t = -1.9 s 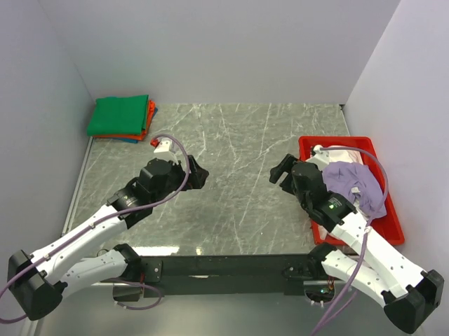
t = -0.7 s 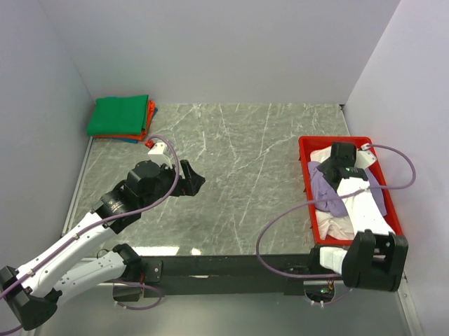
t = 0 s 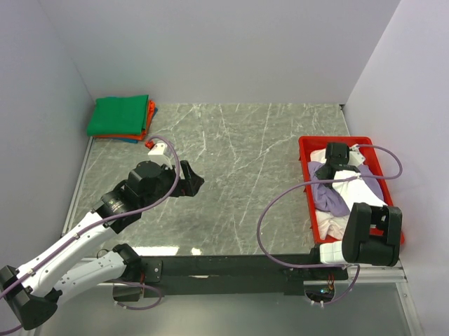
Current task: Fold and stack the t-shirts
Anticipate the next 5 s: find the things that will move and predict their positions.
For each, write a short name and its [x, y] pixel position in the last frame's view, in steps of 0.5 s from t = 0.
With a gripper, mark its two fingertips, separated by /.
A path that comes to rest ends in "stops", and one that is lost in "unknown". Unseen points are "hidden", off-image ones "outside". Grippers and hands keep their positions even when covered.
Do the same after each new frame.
purple t-shirt: [346, 187] [344, 184] [327, 144] [258, 139] [229, 160] [228, 168] stops
robot's left gripper: [180, 178]/[202, 180] [180, 178]/[202, 180] [180, 175]/[202, 176] [174, 173]/[198, 172] [168, 182]/[189, 177] [169, 201]/[182, 195] [179, 205]/[188, 201] [183, 203]/[191, 201] [184, 203]/[184, 203] [180, 199]/[182, 198] [184, 202]/[194, 201]
robot's right gripper: [323, 179]/[323, 179] [329, 162]/[329, 162] [343, 92]/[343, 92] [273, 59]/[273, 59] [272, 138]/[278, 142] [244, 187]/[252, 189] [241, 192]/[249, 194] [241, 192]/[248, 194] [241, 199]/[249, 201] stops

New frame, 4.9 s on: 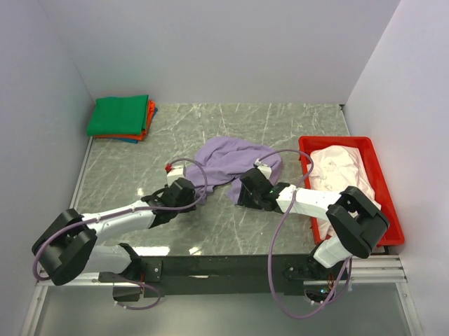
purple t-shirt: [228, 168] [228, 168] [228, 168] [228, 168] [228, 168] [225, 168] [224, 166] [230, 163] [234, 156] [213, 116] [214, 67]
robot's left gripper: [183, 202]/[193, 201] [188, 200]/[197, 200] [187, 202]/[194, 201] [188, 199]/[188, 199] [182, 194]/[182, 194] [176, 192]/[176, 192] [160, 170]/[160, 170] [126, 136]/[126, 136] [119, 93]/[119, 93] [123, 37]/[123, 37] [100, 43]/[100, 43]
robot's right gripper: [239, 201]/[248, 203] [239, 201]/[248, 203] [239, 201]/[248, 202] [241, 199]/[250, 201] [241, 199]/[250, 201] [252, 195]/[252, 195] [281, 168]/[281, 168] [336, 130]/[336, 130] [330, 85]/[330, 85] [295, 34]/[295, 34] [311, 47]/[311, 47]

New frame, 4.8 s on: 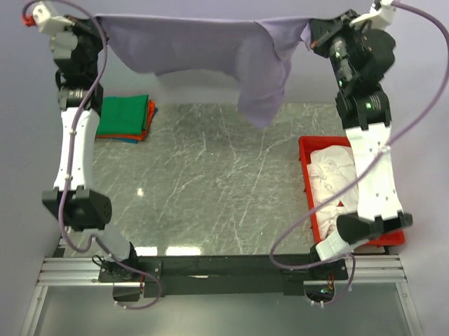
purple t-shirt: [214, 55] [213, 93] [212, 130] [211, 154] [212, 154] [213, 158] [214, 163] [215, 162] [215, 159] [215, 155] [215, 153]
robot's left gripper: [97, 17]/[97, 17] [127, 138]/[127, 138] [121, 169]/[121, 169] [122, 170]/[122, 170] [123, 172]/[123, 172] [123, 175]/[123, 175] [120, 184]/[120, 184] [124, 189]/[124, 189] [133, 170]/[134, 169] [134, 164]/[135, 162] [134, 161]/[134, 160]
robot's right gripper: [314, 19]/[314, 19] [284, 150]/[284, 150] [278, 186]/[286, 191] [267, 188]/[275, 193] [269, 188]/[269, 188] [278, 199]/[278, 199] [282, 213]/[282, 213] [282, 207]/[282, 207] [276, 178]/[276, 178] [277, 166]/[277, 166] [281, 162]/[281, 162]

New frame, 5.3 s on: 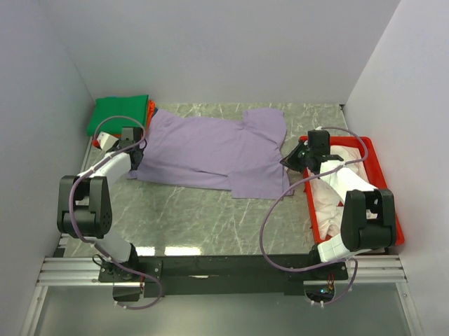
robot's left gripper: [134, 160]/[134, 159] [135, 160]/[138, 155] [125, 164]/[132, 150] [127, 182]/[132, 172] [130, 177]/[131, 174] [122, 171]/[122, 170] [118, 177]/[123, 166] [125, 176]/[130, 164] [142, 172]/[148, 161] [143, 169]/[149, 158] [145, 172]/[151, 160]
robot's right gripper: [282, 162]/[282, 162] [282, 163]/[283, 164] [268, 163]/[276, 169] [258, 175]/[266, 179] [258, 180]/[266, 185] [258, 182]/[265, 186] [259, 182]/[266, 187] [271, 184]/[280, 189] [277, 197]/[284, 202] [278, 197]/[279, 198] [274, 175]/[274, 175]

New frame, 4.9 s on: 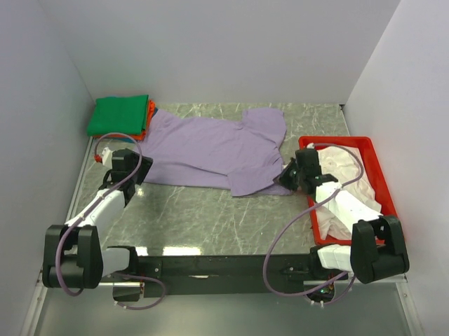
robot's left gripper: [145, 171]/[151, 159] [147, 174]/[153, 163] [150, 173]/[157, 161] [151, 173]/[158, 161] [151, 171]/[158, 160] [150, 169]/[157, 157] [150, 168]/[157, 157] [151, 165]/[158, 154] [159, 162]/[166, 152] [166, 161]/[173, 151] [166, 160]/[173, 150]
robot's right gripper: [275, 180]/[275, 180] [268, 154]/[268, 154] [264, 138]/[264, 138] [263, 133]/[268, 138] [246, 160]/[254, 166] [241, 162]/[248, 168] [238, 161]/[246, 168] [230, 147]/[236, 152] [230, 137]/[238, 141] [257, 138]/[263, 141] [257, 144]/[262, 147]

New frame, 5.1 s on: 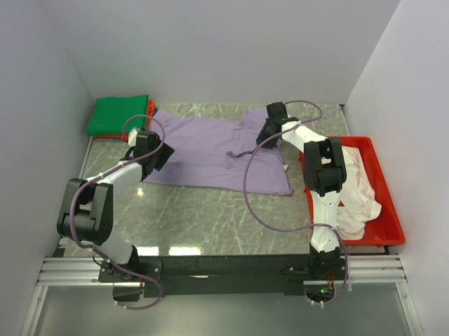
robot's left gripper: [166, 160]/[173, 150] [165, 160]/[173, 150] [165, 159]/[173, 149] [154, 163]/[163, 151] [132, 180]/[137, 166] [126, 188]/[130, 176] [125, 182]/[127, 176] [126, 179]/[126, 179] stops
robot's right gripper: [258, 143]/[262, 146] [262, 142]/[262, 142] [265, 140]/[265, 140] [262, 132]/[272, 138] [268, 168]/[276, 174] [270, 188]/[278, 194] [274, 188]/[282, 195] [276, 189]/[285, 197] [280, 184]/[287, 191] [277, 185]/[284, 192] [276, 187]/[284, 194]

